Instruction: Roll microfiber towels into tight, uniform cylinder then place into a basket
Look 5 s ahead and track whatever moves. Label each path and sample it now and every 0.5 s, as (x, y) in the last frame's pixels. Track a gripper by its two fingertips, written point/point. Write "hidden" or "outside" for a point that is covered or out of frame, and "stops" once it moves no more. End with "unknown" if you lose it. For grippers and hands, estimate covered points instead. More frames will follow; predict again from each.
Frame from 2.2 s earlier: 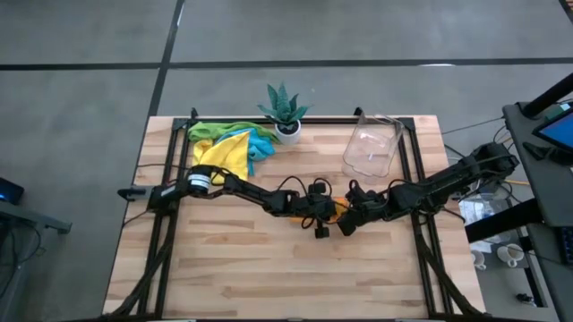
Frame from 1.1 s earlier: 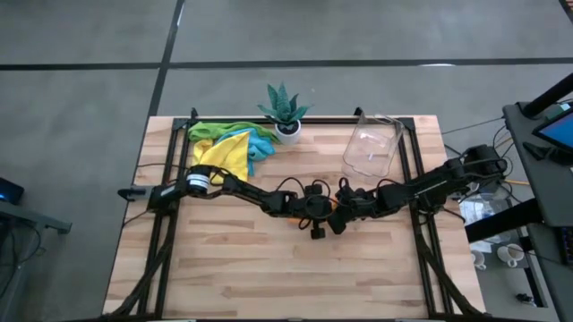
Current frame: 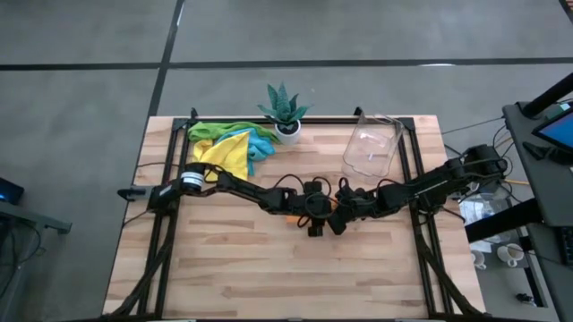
robot's left gripper: (331, 206)/(332, 218) (330, 204)/(330, 222) (325, 199)/(325, 217) (329, 204)/(329, 218) (331, 209)/(331, 209) (332, 205)/(332, 205) (327, 204)/(327, 204) (309, 201)/(309, 201) (310, 213)/(310, 213) (311, 213)/(311, 213) (305, 212)/(305, 212)

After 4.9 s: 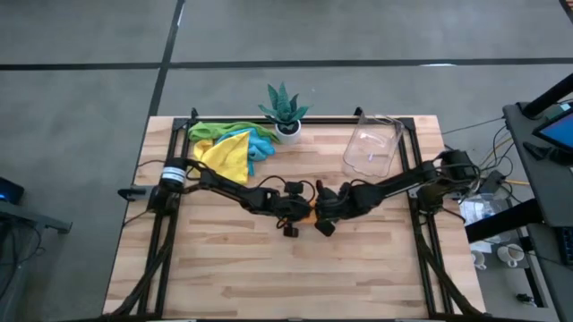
orange microfiber towel: (310, 209) (313, 209) (320, 211) (322, 212) (323, 212) (323, 212) (323, 211) stops
robot's left gripper: (306, 213)/(306, 213) (309, 213)/(309, 213) (317, 219)/(317, 219) (319, 221)/(319, 221) (334, 211)/(334, 211) (342, 206)/(342, 206) (339, 202)/(339, 202) stops
robot's right gripper: (327, 210)/(328, 210) (339, 203)/(339, 203) (347, 199)/(347, 199) (349, 196)/(349, 196) (347, 197)/(347, 197) (346, 199)/(347, 199) (344, 199)/(345, 199) (340, 203)/(340, 202) (336, 204)/(336, 203) (332, 209)/(335, 202) (331, 211)/(334, 203)

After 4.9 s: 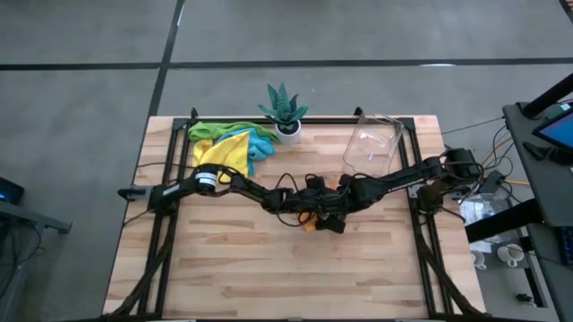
robot's right gripper: (332, 210)/(335, 202) (331, 212)/(332, 204) (347, 198)/(349, 193) (352, 196)/(358, 191) (347, 190)/(356, 185) (347, 190)/(355, 186) (343, 189)/(351, 183) (369, 190)/(369, 189) (367, 174)/(367, 174) (359, 153)/(359, 153) (357, 187)/(359, 186)

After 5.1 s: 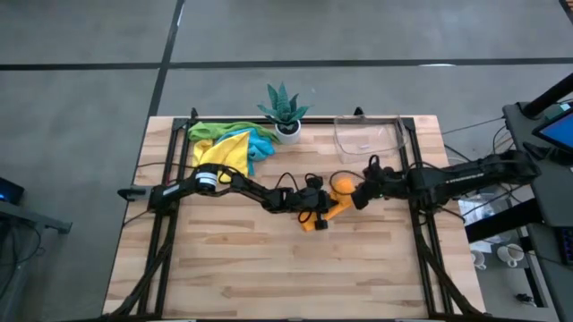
robot's left gripper: (337, 203)/(337, 203) (337, 203)/(337, 203) (337, 203)/(337, 203) (337, 203)/(337, 203) (338, 210)/(338, 210) (342, 197)/(342, 197) (341, 198)/(341, 198) (340, 200)/(340, 200) (338, 200)/(338, 200) (335, 202)/(335, 202) (327, 192)/(327, 192)
robot's right gripper: (355, 187)/(358, 185) (346, 193)/(352, 188) (350, 188)/(357, 183) (346, 192)/(353, 187) (351, 190)/(351, 190) (350, 190)/(351, 190) (349, 190)/(349, 190) (342, 195)/(342, 195) (337, 199)/(337, 199) stops

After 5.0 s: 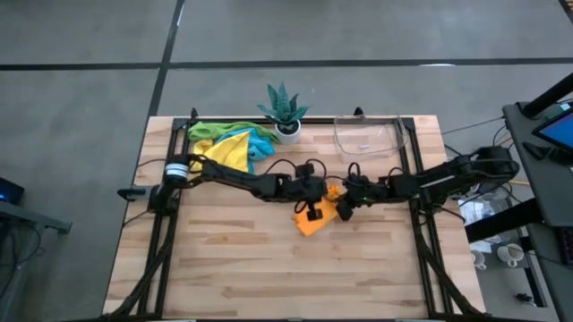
robot's left gripper: (327, 192)/(327, 192) (329, 191)/(329, 191) (328, 195)/(328, 195) (324, 201)/(324, 201) (325, 201)/(325, 201) (324, 201)/(324, 201) (321, 196)/(321, 196) (325, 202)/(325, 202) (321, 205)/(321, 205) stops
robot's right gripper: (336, 199)/(336, 199) (327, 200)/(327, 200) (327, 200)/(327, 200) (330, 197)/(332, 195) (334, 198)/(338, 192) (329, 207)/(332, 203) (329, 209)/(330, 208) (329, 210)/(330, 208) (329, 210)/(329, 209) (329, 214)/(331, 205) (322, 214)/(323, 212)

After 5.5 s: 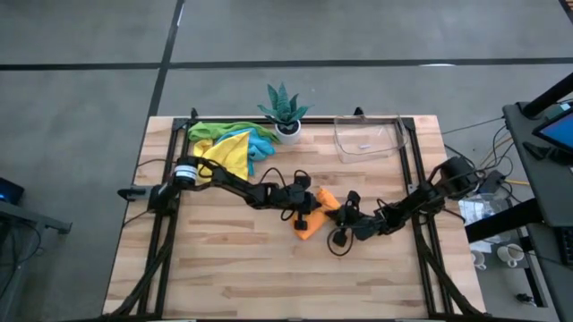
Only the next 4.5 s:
orange microfiber towel: (315, 213) (315, 213) (315, 213) (315, 213) (315, 212) (316, 212) (319, 208) (326, 199) stops
robot's left gripper: (321, 204)/(321, 204) (320, 191)/(320, 191) (311, 204)/(311, 204) (316, 205)/(316, 205) (314, 197)/(314, 197) (315, 211)/(315, 211) (322, 212)/(322, 212) (320, 206)/(320, 206) stops
robot's right gripper: (325, 213)/(325, 213) (325, 214)/(325, 214) (325, 214)/(325, 214) (325, 214)/(325, 214) (325, 215)/(325, 214) (325, 214)/(325, 214) (325, 214)/(325, 214) (325, 214)/(325, 214) (331, 202)/(331, 202) (354, 179)/(359, 174)

